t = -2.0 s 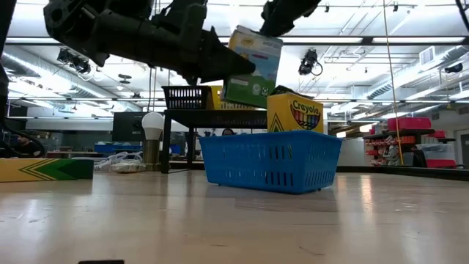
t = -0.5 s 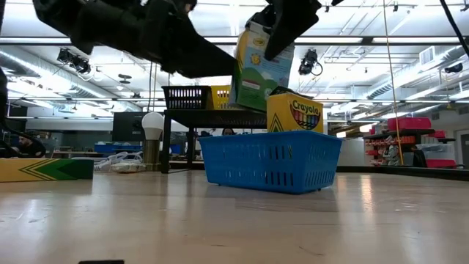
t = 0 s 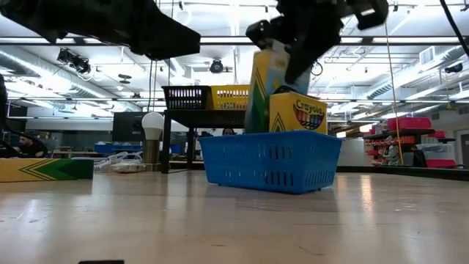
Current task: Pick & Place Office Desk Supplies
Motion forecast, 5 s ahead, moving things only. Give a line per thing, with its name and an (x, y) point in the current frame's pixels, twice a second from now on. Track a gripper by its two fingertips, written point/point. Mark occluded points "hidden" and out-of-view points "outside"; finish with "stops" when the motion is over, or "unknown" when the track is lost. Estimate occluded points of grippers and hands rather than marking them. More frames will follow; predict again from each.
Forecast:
blue plastic basket: (270, 161) (295, 149) (295, 154) (295, 158) stops
yellow and green crayon box: (298, 137) (341, 137) (335, 137) (328, 136) (324, 136) stops
yellow and green crayon box: (276, 94) (295, 115) (298, 124) (301, 134) (303, 139) stops
yellow and green crayon box: (42, 170) (42, 170) (42, 170) (42, 170) (42, 170) (42, 170) (42, 170) (45, 170) (51, 171) (57, 172) (63, 173)
robot's left gripper: (200, 49)/(199, 39) (199, 52)/(199, 44) (198, 54)/(199, 47) (198, 55)/(199, 48) (198, 56)/(199, 49) (165, 101)/(161, 97) (105, 133)/(105, 131) (57, 150)/(57, 150) (42, 163)/(42, 163) (71, 176)/(71, 176) (91, 126)/(91, 126)
robot's right gripper: (284, 79)/(274, 80) (305, 100)/(291, 102) (314, 120)/(293, 121) (325, 121)/(302, 123) (310, 76)/(285, 80) (320, 49)/(295, 51) (342, 49)/(315, 50) (354, 48)/(326, 49) stops

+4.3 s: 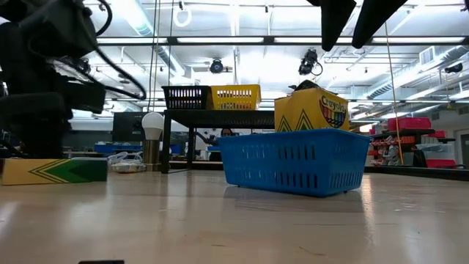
yellow and green crayon box: (55, 172) (61, 173) (67, 174) (76, 175) (100, 175) (100, 175) (103, 175) (121, 172) (116, 122) (131, 78) (174, 74)
robot's left gripper: (57, 174)/(57, 174) (114, 143)/(114, 143) outside (32, 180)/(32, 180) (43, 168)/(38, 170) (57, 150)/(18, 167) (98, 156)/(60, 178) (94, 165)/(93, 166) (83, 101)/(83, 101) (97, 56)/(97, 56) (147, 59)/(147, 59)
robot's right gripper: (355, 48)/(326, 50) (353, 48)/(325, 50) (351, 49)/(323, 50) (343, 51)/(316, 49) (342, 49)/(316, 48) (338, 48)/(313, 47) (339, 48)/(313, 46) (339, 47)/(313, 46) (312, 28)/(289, 29) outside (207, 54)/(206, 43)

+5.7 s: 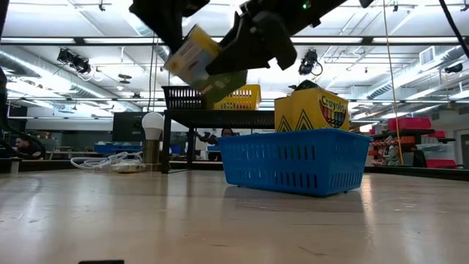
yellow and green crayon box: (206, 65) (215, 61) (220, 57) (216, 21) (219, 0) (222, 9) (225, 18) (228, 22) (234, 32) (239, 55) (247, 71)
robot's left gripper: (178, 54)/(178, 54) (192, 35)/(192, 35) outside outside outside (187, 23)/(180, 5) (218, 21)/(210, 3) (223, 25)/(220, 19) (223, 37)/(221, 34) (223, 58)/(223, 55) (236, 73)/(237, 71)
robot's right gripper: (207, 71)/(209, 60) (213, 70)/(215, 65) (218, 75)/(220, 69) (201, 38)/(203, 35) outside (210, 1)/(210, 7) (214, 16)/(214, 21) (215, 22)/(215, 27) (248, 22)/(245, 31) (266, 6)/(263, 21) (260, 36)/(255, 48)

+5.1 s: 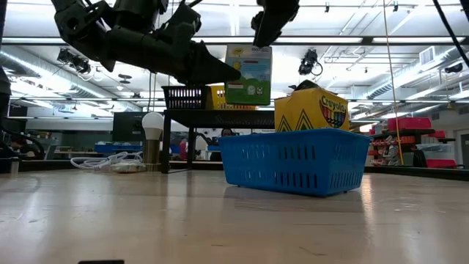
blue plastic basket: (295, 161) (295, 161) (295, 161) (295, 161) (295, 161) (301, 161) (307, 161) stops
yellow and green crayon box: (322, 136) (322, 136) (322, 136) (322, 136) (323, 136) (333, 136) (336, 136) (341, 135) (330, 136) stops
yellow and green crayon box: (302, 139) (302, 139) (302, 139) (302, 139) (303, 139) (312, 139) (316, 139) (320, 138) (311, 139) stops
yellow and green crayon box: (248, 74) (248, 76) (253, 76) (261, 69) (275, 81) (292, 123) (293, 136) (294, 142) stops
robot's left gripper: (236, 75)/(237, 73) (235, 77)/(236, 75) (234, 82)/(235, 80) (213, 84)/(211, 83) (189, 72)/(188, 69) (185, 73)/(185, 71) (184, 74)/(185, 72) (184, 74)/(185, 72) (177, 88)/(178, 87) (154, 84)/(151, 75) (140, 124)/(143, 125)
robot's right gripper: (260, 43)/(255, 54) (251, 66)/(246, 70) (257, 68)/(254, 70) (263, 60)/(258, 62) (280, 64)/(270, 66) (299, 108)/(287, 108) (303, 120)/(288, 121) (312, 113)/(282, 114) (288, 19)/(272, 27) outside outside/(320, 7)

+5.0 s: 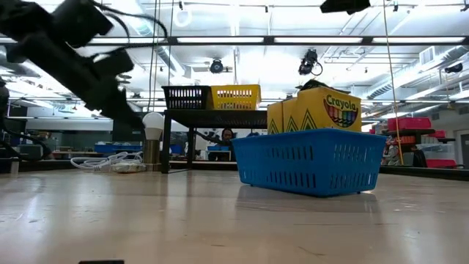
robot's left gripper: (140, 124)/(143, 125) (125, 152)/(123, 164) (121, 161)/(120, 167) (124, 163)/(124, 163) (128, 153)/(119, 164) (125, 156)/(112, 169) (122, 169)/(109, 176) (117, 166)/(97, 162) (133, 141)/(114, 146) (132, 173)/(113, 180) (129, 175)/(123, 177)
robot's right gripper: outside/(320, 7) (340, 8)/(328, 15) (341, 9)/(328, 16) (341, 9)/(328, 16) (343, 9)/(329, 15) (351, 6)/(333, 13) (351, 6)/(333, 13) (352, 7)/(334, 14) (352, 7)/(334, 14) (351, 6)/(333, 12) (349, 0)/(331, 8)

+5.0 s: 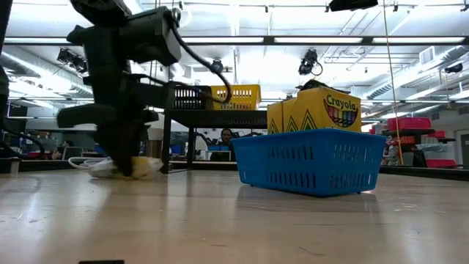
thin yellow and white Crayola packet: (125, 168) (154, 109) (171, 86) (182, 85) (191, 83) (200, 81) (200, 83) (217, 84) (241, 76) (263, 73) (270, 88)
robot's left gripper: (129, 175)/(123, 177) (169, 119)/(167, 119) (183, 86)/(179, 84) (192, 86)/(189, 84) (207, 74)/(204, 71) (212, 78)/(209, 76) (213, 80)/(209, 78) (214, 72)/(193, 59) (202, 20)/(189, 9) (189, 48)/(184, 42) (181, 50)/(177, 44)
robot's right gripper: (349, 0)/(331, 8) (333, 10)/(316, 16) (269, 54)/(256, 46) (241, 60)/(225, 42) (224, 71)/(208, 49) (218, 70)/(207, 54) (213, 74)/(211, 71) (216, 74)/(214, 71) (250, 57)/(248, 56) (266, 53)/(264, 53) (273, 68)/(270, 68)

